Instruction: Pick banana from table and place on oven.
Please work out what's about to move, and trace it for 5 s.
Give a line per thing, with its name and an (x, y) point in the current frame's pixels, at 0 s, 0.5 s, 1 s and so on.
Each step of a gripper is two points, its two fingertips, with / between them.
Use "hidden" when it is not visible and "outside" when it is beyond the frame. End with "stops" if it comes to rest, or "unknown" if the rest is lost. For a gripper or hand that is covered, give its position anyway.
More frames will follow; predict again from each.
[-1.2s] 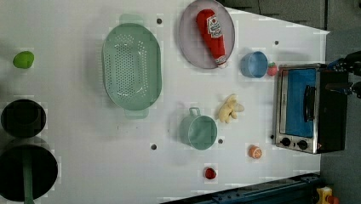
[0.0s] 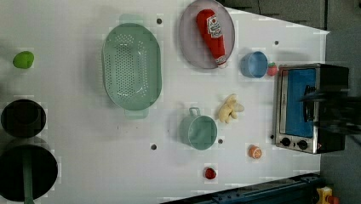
peeled yellow toy banana: (230, 109) (230, 109) (230, 109) (230, 109) (230, 110) (231, 112) (281, 108) (333, 103) (353, 104) (346, 110) (342, 115)
black robot gripper: (299, 100)/(315, 123) (251, 103)/(266, 122) (243, 93)/(255, 112) (233, 98)/(245, 115) (225, 106)/(236, 116) (228, 111)/(236, 115) (279, 105)/(289, 111) (311, 101)/(323, 108) outside (348, 103)/(357, 112) (353, 102)/(359, 117)

